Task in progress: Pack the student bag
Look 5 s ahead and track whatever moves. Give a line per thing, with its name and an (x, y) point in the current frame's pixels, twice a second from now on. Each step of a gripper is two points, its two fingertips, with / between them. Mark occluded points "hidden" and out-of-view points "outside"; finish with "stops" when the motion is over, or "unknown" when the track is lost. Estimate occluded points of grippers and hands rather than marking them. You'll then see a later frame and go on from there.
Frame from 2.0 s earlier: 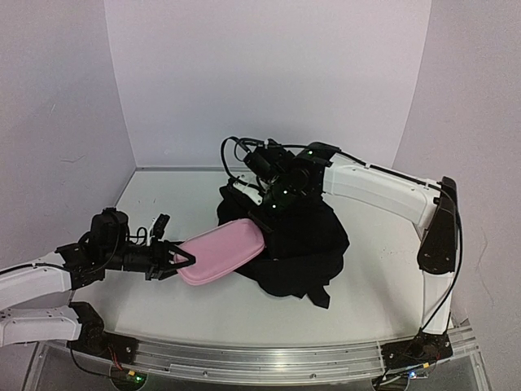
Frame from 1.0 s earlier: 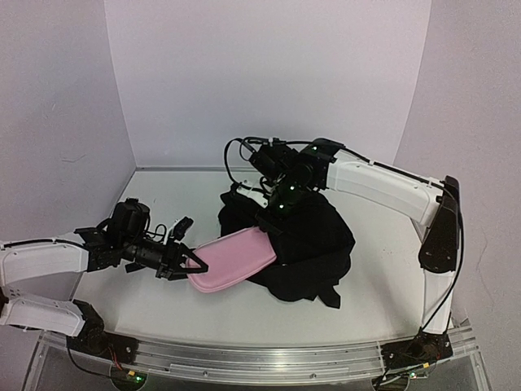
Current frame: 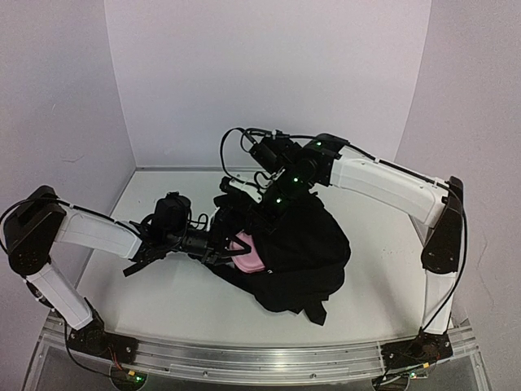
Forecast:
left gripper: (251, 249)/(243, 257) (245, 240)/(239, 248) (244, 238)/(238, 245) (246, 240)/(240, 246) (247, 264)/(240, 267) (259, 277)/(252, 280) (267, 279)/(259, 282) (268, 278)/(260, 281) (266, 281)/(259, 286) (267, 283)/(260, 287) (269, 280)/(263, 283)
right gripper: (246, 227)/(252, 231) (246, 228)/(252, 233) (246, 225)/(255, 230) (247, 220)/(261, 225) (279, 236)/(298, 241) (303, 258)/(324, 261) (305, 265)/(326, 268) (300, 268)/(321, 272) (298, 284)/(319, 289) (308, 288)/(322, 293) (320, 284)/(326, 288)

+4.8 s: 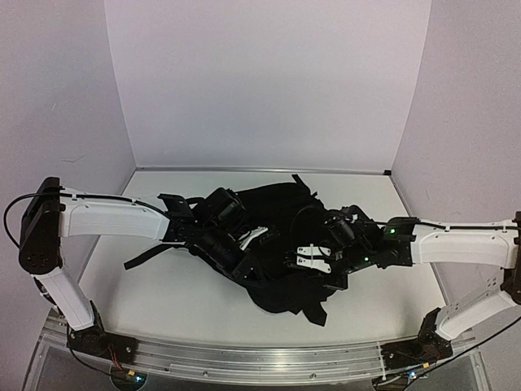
left gripper: (269, 282)/(262, 286) (269, 277)/(263, 280) (257, 269)/(250, 273) (243, 259)/(237, 264) (235, 249)/(229, 254) (243, 253)/(238, 257) (243, 249)/(236, 253) (236, 241)/(229, 245) (226, 230)/(216, 236) (218, 218)/(202, 229) (224, 221)/(211, 233)
right gripper: (319, 283)/(325, 288) (320, 285)/(326, 289) (324, 283)/(330, 288) (328, 281)/(334, 286) (329, 273)/(336, 279) (301, 272)/(314, 277) (275, 277)/(290, 281) (281, 277)/(291, 282) (284, 260)/(296, 266) (292, 208)/(312, 219) (319, 205)/(331, 214)

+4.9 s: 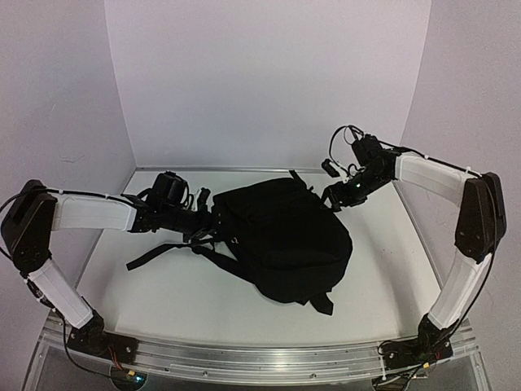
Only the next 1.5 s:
black backpack: (284, 239) (271, 239) (260, 239) (260, 239)
left gripper: (225, 224)/(212, 235) (222, 213)/(208, 226) (213, 199)/(197, 213) (186, 176)/(164, 192)
right gripper: (321, 202)/(332, 211) (316, 215)/(327, 220) (317, 217)/(330, 221) (342, 182)/(361, 191)

